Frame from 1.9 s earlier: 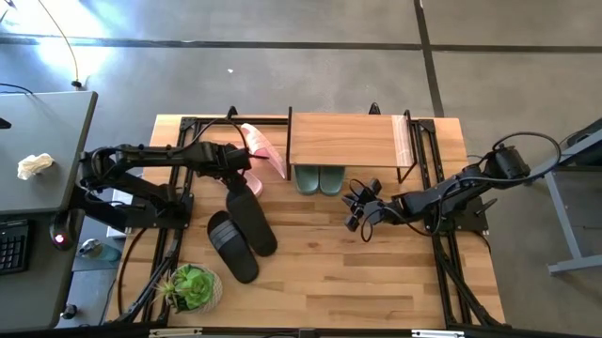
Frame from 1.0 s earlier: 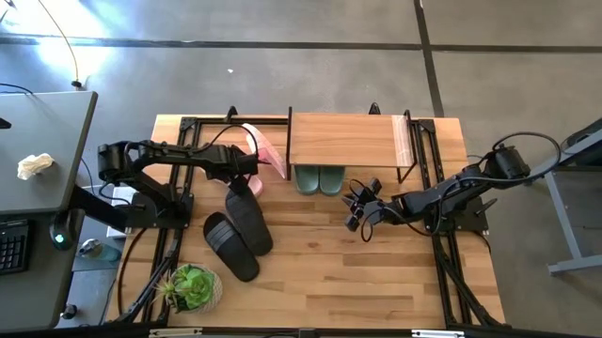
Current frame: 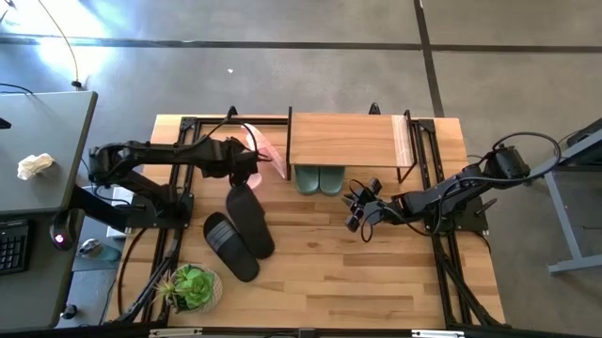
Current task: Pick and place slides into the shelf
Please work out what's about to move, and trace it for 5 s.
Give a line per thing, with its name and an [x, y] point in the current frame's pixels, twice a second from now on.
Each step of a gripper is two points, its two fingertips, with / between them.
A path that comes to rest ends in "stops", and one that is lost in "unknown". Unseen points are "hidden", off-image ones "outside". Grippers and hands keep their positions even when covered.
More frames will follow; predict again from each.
pink slide sandal: [236, 166] [232, 153] [240, 158] [267, 196] [305, 234] [326, 241] [343, 240] [359, 239] stops
plain black slide sandal: [250, 221] [250, 221] [262, 213] stops
robot's left gripper: [223, 156]/[223, 157] [221, 144]/[221, 144] [229, 145]/[229, 145] [258, 170]/[258, 170] [305, 216]/[305, 216] [353, 232]/[353, 232] [365, 234]/[365, 234] [366, 230]/[366, 230] [364, 225]/[363, 227] [363, 223]/[361, 233] [355, 231]/[351, 242]
robot's right gripper: [342, 200]/[344, 197] [342, 200]/[344, 197] [342, 200]/[344, 197] [340, 198]/[342, 195] [356, 189]/[358, 185] [376, 178]/[377, 174] [380, 203]/[380, 199] [386, 232]/[385, 229] [381, 248]/[380, 245] stops

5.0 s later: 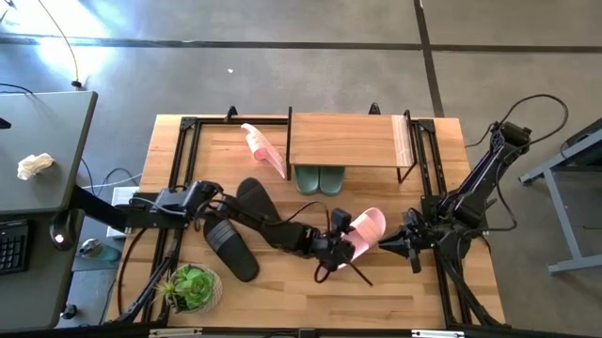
robot's left gripper: [355, 231]/[351, 242] [319, 247]/[312, 256] [306, 227]/[302, 235] [298, 187]/[296, 193] [274, 170]/[273, 176] stops
robot's right gripper: [379, 247]/[379, 244] [379, 237]/[379, 235] [373, 231]/[373, 229] [373, 245]/[374, 243] [373, 249]/[378, 242] [364, 244]/[372, 237] [362, 244]/[370, 237] [364, 239]/[368, 235] [364, 237]/[364, 237] [356, 230]/[356, 230] [358, 214]/[358, 214]

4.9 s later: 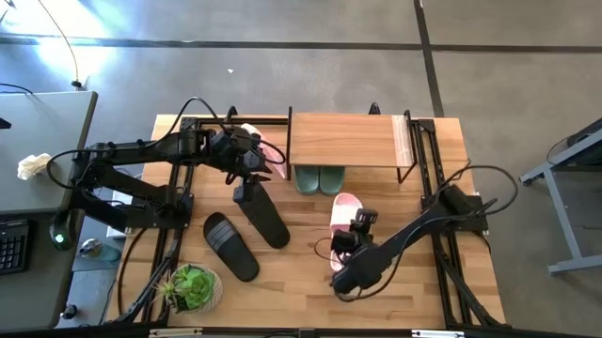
pink slide sandal: [346, 233] [360, 219] [374, 206] [385, 195] [383, 192] stops
robot's right gripper: [353, 220]/[353, 220] [391, 208]/[391, 208] [393, 199]/[393, 199] [393, 184]/[393, 184] [389, 179]/[389, 179] [389, 180]/[390, 180] [389, 182]/[393, 177] [388, 188]/[393, 183] [381, 217]/[386, 212] [384, 240]/[384, 239] [383, 228]/[383, 228]

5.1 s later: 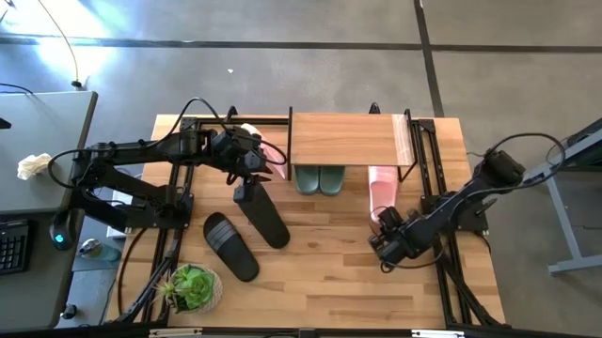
pink slide sandal: [383, 190] [383, 177] [383, 172] [383, 167] stops
robot's left gripper: [272, 174]/[271, 180] [272, 174]/[271, 180] [270, 175]/[269, 181] [267, 170]/[266, 176] [263, 149]/[265, 153] [252, 144]/[256, 148] [252, 147]/[259, 153] [250, 143]/[261, 152] [248, 141]/[258, 148] [253, 145]/[254, 146] [252, 142]/[253, 142]
robot's right gripper: [384, 225]/[384, 225] [384, 211]/[384, 211] [385, 199]/[385, 199] [386, 195]/[386, 195] [376, 198]/[376, 198] [372, 201]/[372, 201] [368, 202]/[372, 199] stops

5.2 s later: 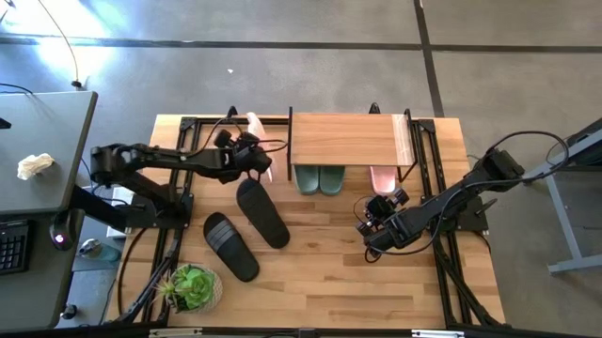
pink slide sandal: [260, 147] [260, 147] [276, 189] [306, 221] [328, 232] [330, 238] [330, 243] [330, 245] [330, 245] [330, 245] [335, 245]
robot's left gripper: [251, 140]/[251, 140] [251, 138]/[251, 138] [272, 172]/[272, 172] [306, 207]/[306, 207] [329, 221]/[329, 221] [334, 232]/[334, 232] [338, 232]/[333, 238] [330, 221]/[323, 233] [292, 245]/[287, 252] [289, 253]/[288, 254] [303, 265]/[302, 266]
robot's right gripper: [367, 204]/[371, 200] [367, 204]/[371, 200] [370, 203]/[374, 200] [379, 218]/[382, 214] [386, 226]/[388, 221] stops

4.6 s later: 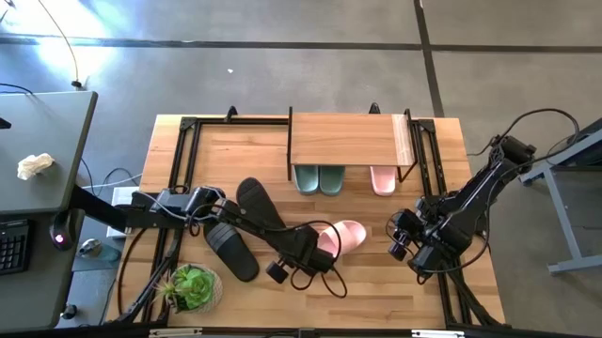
pink slide sandal: [330, 245] [337, 245] [343, 244] [344, 244] [345, 244] [346, 241] [347, 237] [348, 230] [348, 216] [351, 208] [353, 207]
robot's left gripper: [292, 255]/[292, 256] [309, 268]/[309, 268] [326, 270]/[326, 270] [310, 265]/[310, 265] [325, 260]/[325, 260] [327, 242]/[327, 242] [300, 239]/[300, 239] [292, 249]/[292, 249] stops
robot's right gripper: [387, 226]/[390, 221] [387, 226]/[390, 222] [385, 232]/[388, 228] [374, 253]/[376, 249] [365, 272]/[365, 272] [350, 284]/[350, 284] [340, 281]/[340, 281] [340, 268]/[340, 268] [345, 252]/[345, 252] [348, 249]/[348, 249] [361, 241]/[361, 241]

